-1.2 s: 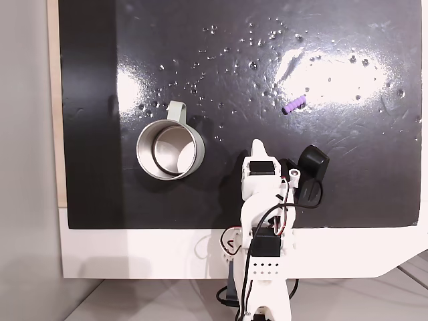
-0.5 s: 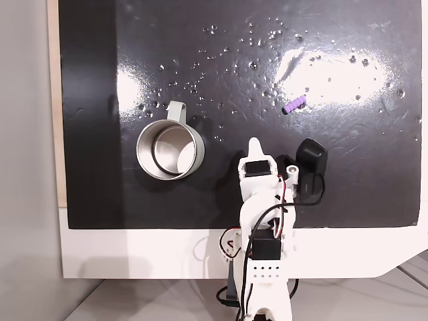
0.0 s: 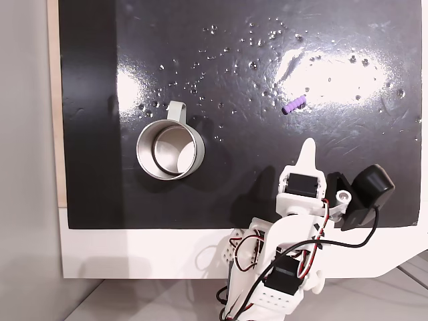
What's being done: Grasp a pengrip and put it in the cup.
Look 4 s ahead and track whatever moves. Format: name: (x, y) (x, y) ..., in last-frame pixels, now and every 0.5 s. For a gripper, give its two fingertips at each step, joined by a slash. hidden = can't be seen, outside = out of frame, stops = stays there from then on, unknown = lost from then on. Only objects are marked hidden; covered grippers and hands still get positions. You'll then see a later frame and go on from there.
purple pen grip: (294, 105) (294, 105) (294, 105) hidden hidden hidden hidden hidden (203, 117)
gripper: (312, 143)/(312, 143) (334, 115)/(335, 115) (340, 94)/(341, 94) (323, 89)/(333, 88) (304, 106)/(318, 102) (289, 112)/(300, 108) (287, 115)/(288, 115) (272, 107)/(273, 107) (197, 122)/(198, 121)

